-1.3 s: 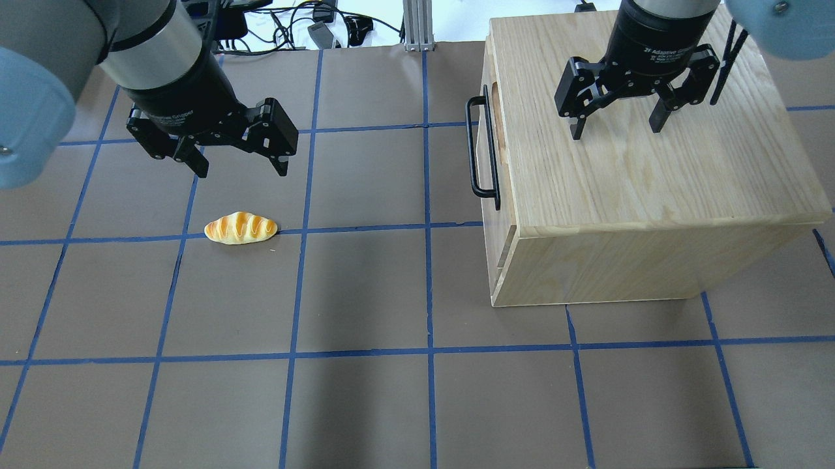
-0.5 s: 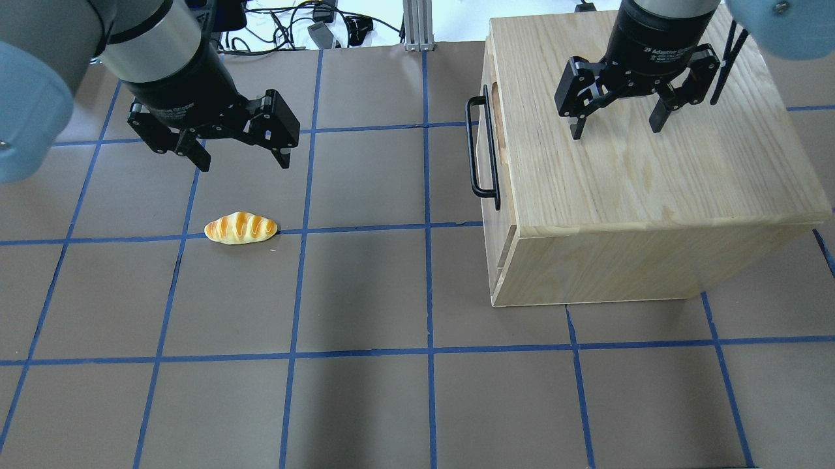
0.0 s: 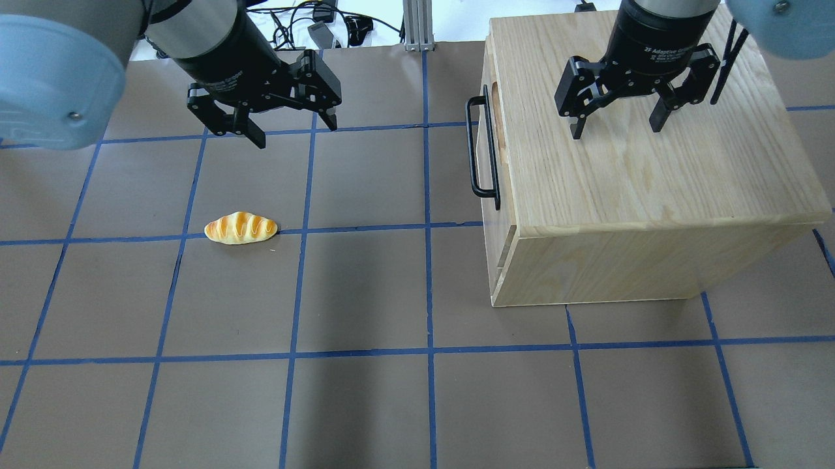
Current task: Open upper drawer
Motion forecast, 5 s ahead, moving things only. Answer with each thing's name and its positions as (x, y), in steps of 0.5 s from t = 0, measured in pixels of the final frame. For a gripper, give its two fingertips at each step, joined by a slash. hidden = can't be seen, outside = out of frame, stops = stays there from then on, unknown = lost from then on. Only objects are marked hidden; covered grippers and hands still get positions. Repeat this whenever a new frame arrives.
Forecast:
upper wooden drawer with black handle: (608, 147) (608, 147) (608, 147) (608, 147) (608, 147) (608, 147) (608, 147) (607, 147) (604, 147) (597, 147) (589, 148)
robot's left gripper: (265, 143)/(332, 128) (326, 150)/(386, 131) (375, 154)/(432, 133) (408, 154)/(464, 132) (414, 155)/(470, 135) (416, 160)/(472, 141) (420, 164)/(474, 145) (420, 167)/(474, 148) (419, 167)/(473, 149) (413, 169)/(467, 154) (399, 169)/(454, 158)

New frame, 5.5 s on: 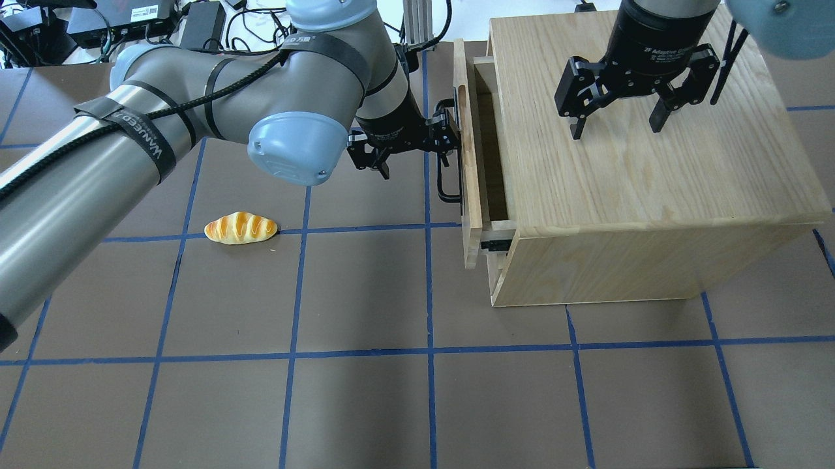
upper wooden drawer with black handle: (577, 149) (565, 150) (558, 150) (551, 150) (543, 150) (533, 151) (523, 152) (512, 152) (504, 152) stops
robot's left gripper: (389, 172)/(443, 162) (376, 173)/(430, 162) (369, 174)/(424, 164) (361, 180)/(417, 171) (352, 176)/(408, 168) (341, 175)/(397, 168) (322, 176)/(378, 170) (312, 175)/(368, 169) (307, 172)/(364, 166) (286, 163)/(348, 155) (218, 169)/(289, 162)

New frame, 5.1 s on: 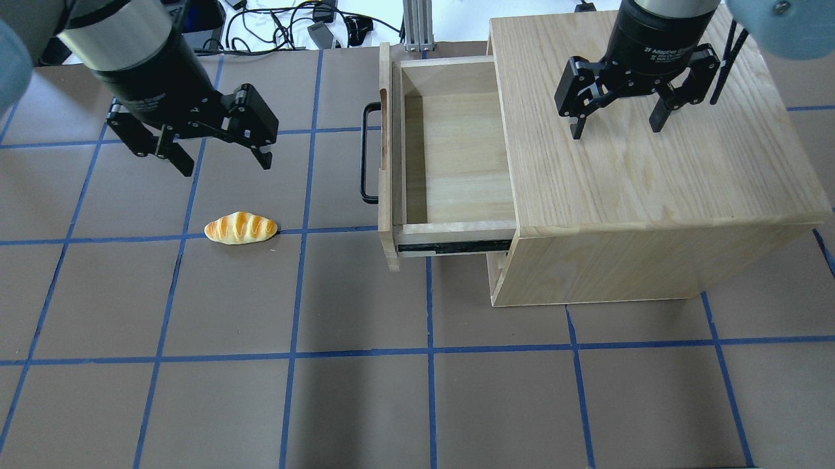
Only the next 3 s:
robot's left gripper: (194, 170)/(267, 165) (140, 144)/(213, 139) (143, 131)/(215, 126) stops

